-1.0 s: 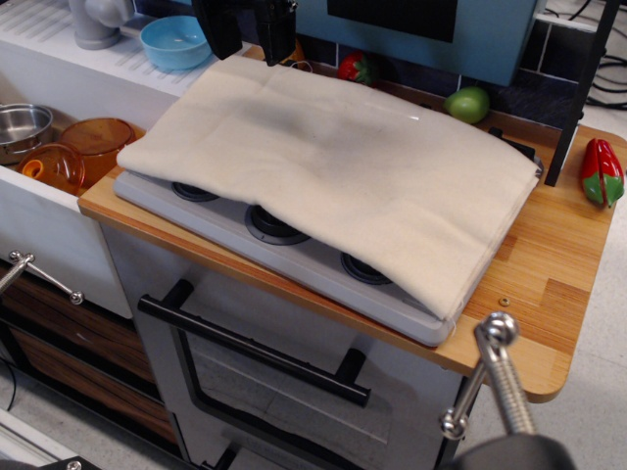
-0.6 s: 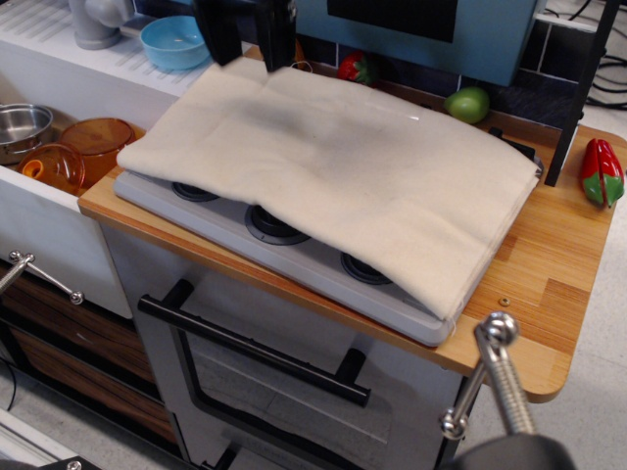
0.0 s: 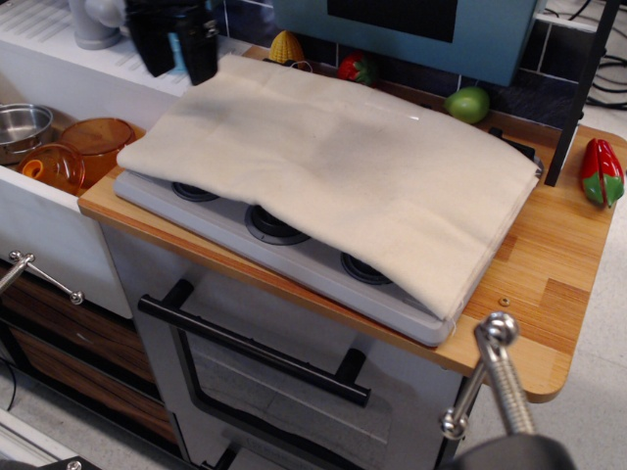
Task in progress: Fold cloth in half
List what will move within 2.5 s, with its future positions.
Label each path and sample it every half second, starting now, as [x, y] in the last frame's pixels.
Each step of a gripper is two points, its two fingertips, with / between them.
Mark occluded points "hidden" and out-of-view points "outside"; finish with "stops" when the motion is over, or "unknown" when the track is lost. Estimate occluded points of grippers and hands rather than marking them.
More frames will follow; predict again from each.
cream cloth: [339, 171] [338, 171] [332, 170] [331, 170] [330, 169] [368, 171]
black robot gripper: [161, 73]/[201, 82] [162, 99]/[202, 108] [161, 115]/[199, 121] [176, 115]/[196, 122] [174, 112]/[190, 119] [286, 67]/[300, 72]

